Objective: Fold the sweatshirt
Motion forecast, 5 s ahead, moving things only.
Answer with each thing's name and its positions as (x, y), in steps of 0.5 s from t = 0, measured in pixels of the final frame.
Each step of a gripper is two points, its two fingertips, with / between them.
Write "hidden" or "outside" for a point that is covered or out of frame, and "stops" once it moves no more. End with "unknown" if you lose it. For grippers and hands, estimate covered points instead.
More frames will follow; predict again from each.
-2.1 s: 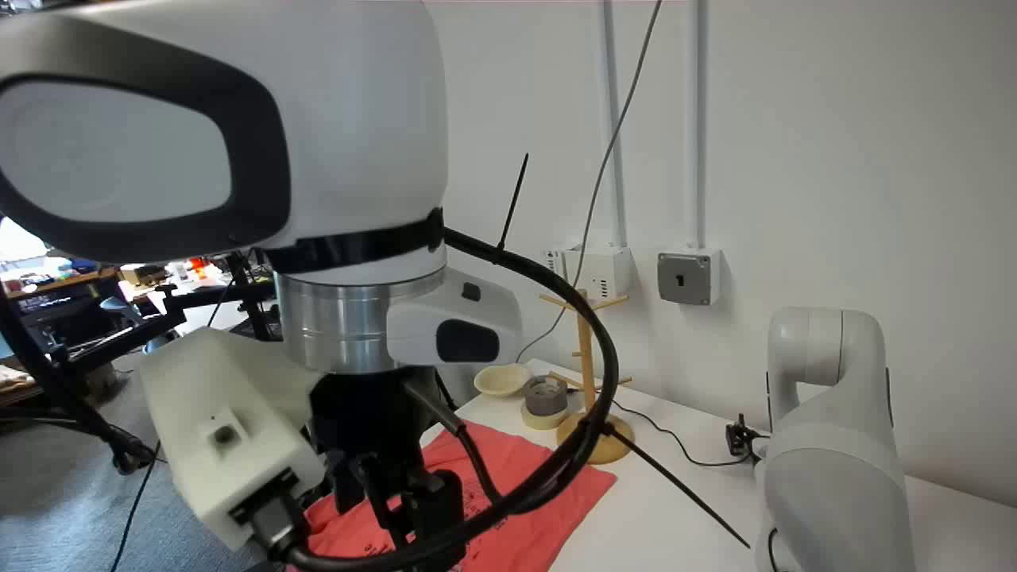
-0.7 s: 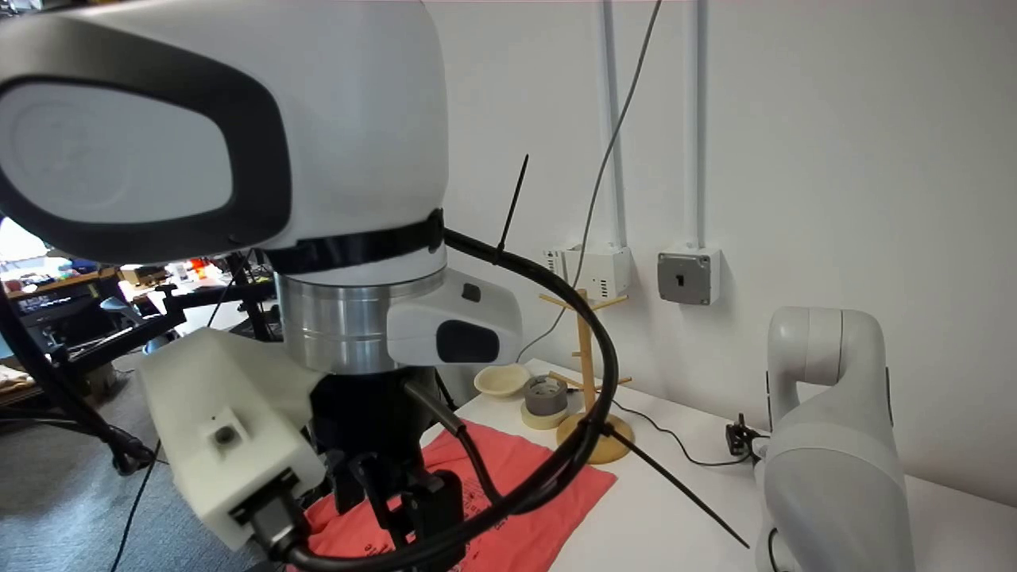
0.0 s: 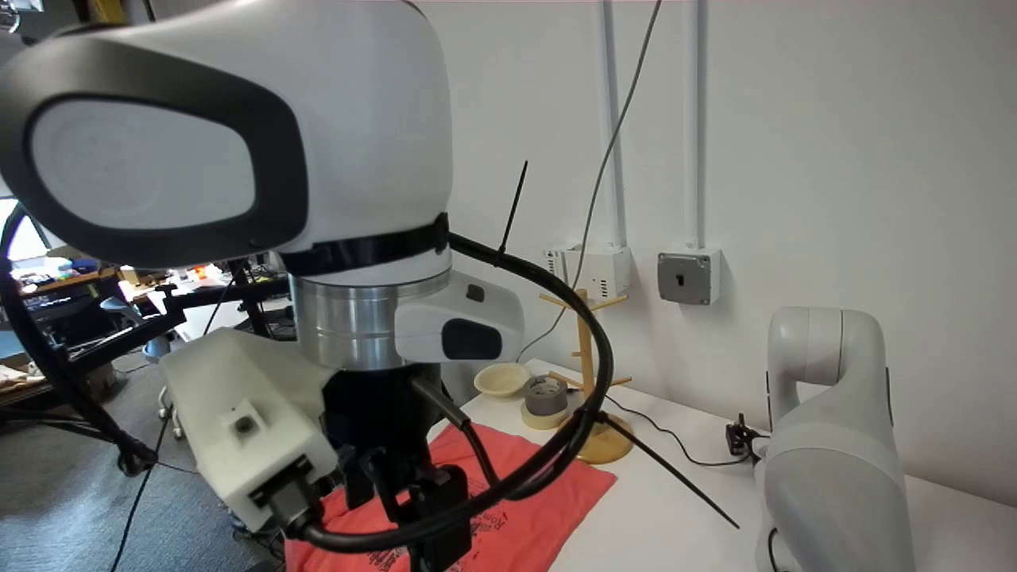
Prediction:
gripper: outside/(363, 509) outside/(452, 518) outside outside outside outside outside outside outside outside outside

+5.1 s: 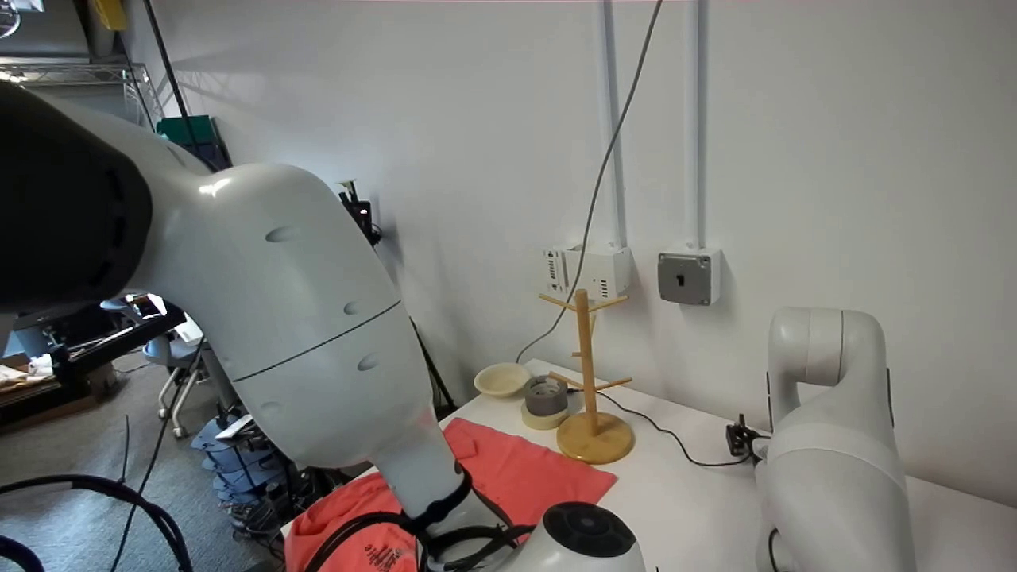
gripper: outside outside outside outside outside outside outside outside outside outside (388, 568)/(383, 568)

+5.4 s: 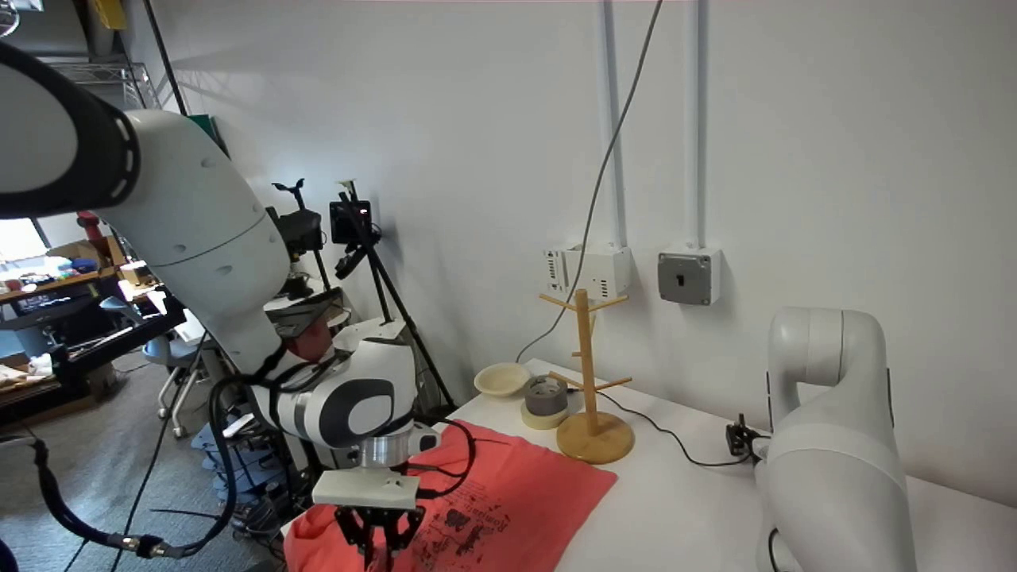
gripper: (390, 566)/(372, 565) (405, 562)/(357, 558) (406, 556)/(352, 553) (406, 556)/(352, 553) (417, 535)/(365, 533) (444, 464)/(399, 467) (456, 443)/(417, 444) (469, 443)/(432, 446) (475, 452)/(447, 453) (470, 449)/(461, 450) (480, 450)/(452, 452)

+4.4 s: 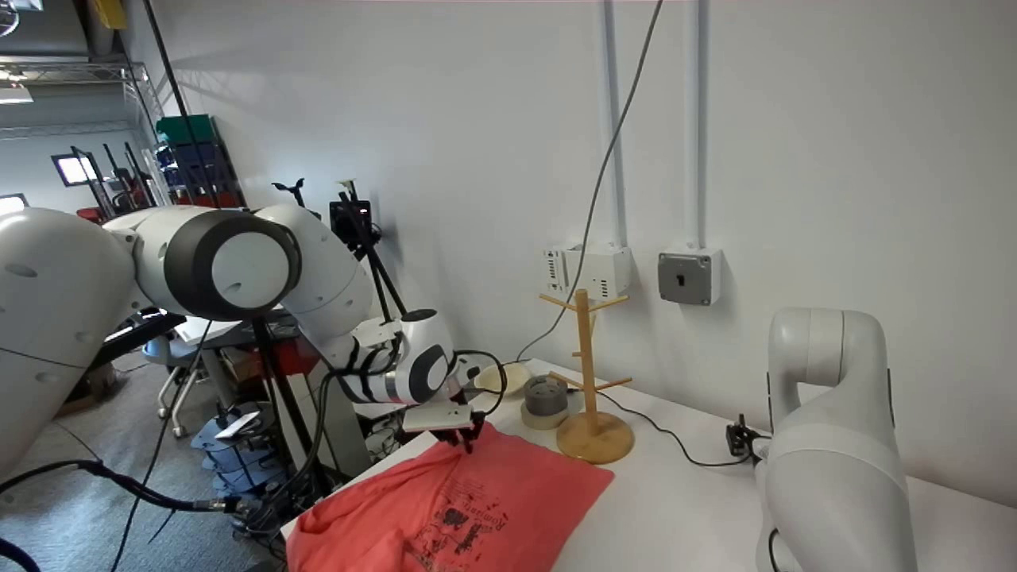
gripper: (471, 449)/(460, 450) (480, 449)/(455, 451) (474, 453)/(444, 454) (462, 459)/(428, 459) (443, 461)/(428, 462) (434, 461)/(432, 461) (430, 468)/(428, 468) (439, 491)/(438, 491) (436, 528)/(435, 528) (422, 547)/(421, 547) (402, 560)/(401, 560)

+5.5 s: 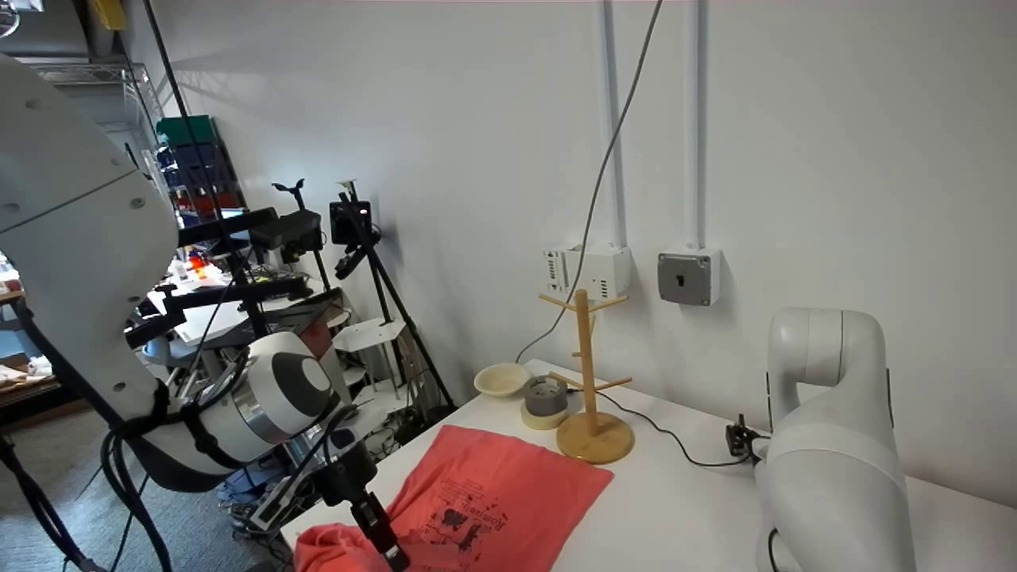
gripper: (403, 563)/(403, 562) outside/(402, 570) (406, 562)/(385, 545) (422, 503)/(385, 496) (444, 491)/(404, 489) (452, 504)/(413, 498) (469, 511)/(431, 503) (483, 503)/(447, 492) (511, 475)/(476, 466) (509, 468)/(473, 461) (486, 432)/(451, 430)

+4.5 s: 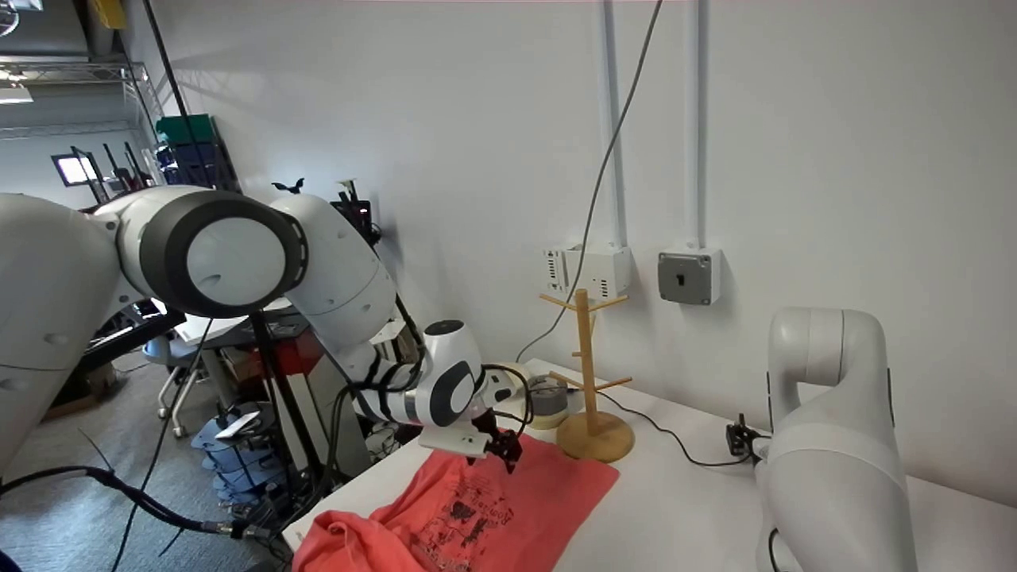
gripper: (510, 469)/(474, 462) (488, 434)/(453, 432) (475, 416)/(440, 417) (478, 417)/(444, 417) (468, 426)/(435, 426) (474, 428)/(442, 427) (472, 429)/(455, 429) (467, 429)/(465, 429) (462, 434)/(460, 433) (456, 443)/(455, 443) (425, 493)/(424, 492)

